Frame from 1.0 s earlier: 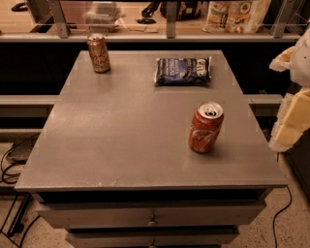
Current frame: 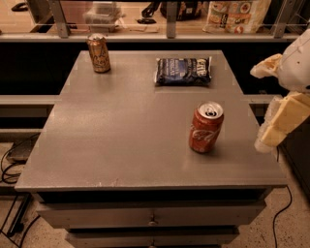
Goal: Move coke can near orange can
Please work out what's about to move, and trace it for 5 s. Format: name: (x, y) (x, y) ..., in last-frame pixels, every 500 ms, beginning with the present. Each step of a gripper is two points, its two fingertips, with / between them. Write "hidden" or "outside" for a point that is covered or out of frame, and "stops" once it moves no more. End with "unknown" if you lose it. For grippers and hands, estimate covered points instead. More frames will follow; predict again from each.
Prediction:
red coke can: (206, 127) (206, 127) (206, 127) (206, 127) (206, 127) (207, 127) (209, 124) (207, 112) (207, 110) (190, 99) (161, 77)
robot gripper with yellow fingers: (260, 148)/(251, 72) (254, 149)/(248, 74) (239, 151)/(236, 78) (215, 149)/(217, 79) (201, 150)/(205, 84) (196, 143)/(201, 96) (195, 132)/(200, 103) (193, 117)/(198, 88) (193, 115)/(198, 86) (176, 104)/(181, 77) (149, 78)/(154, 53)

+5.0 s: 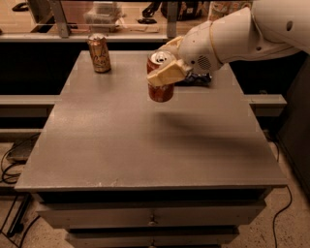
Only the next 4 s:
red coke can: (161, 77) (158, 76) (149, 73) (145, 68) (144, 63) (142, 62) (135, 61) (132, 61) (127, 60)
robot gripper with yellow fingers: (149, 78)/(154, 53) (145, 77)/(150, 53) (136, 74)/(142, 51) (132, 68)/(138, 49) (131, 62)/(137, 45) (129, 61)/(135, 44) (122, 59)/(129, 44) (119, 58)/(125, 43) (114, 56)/(121, 43)

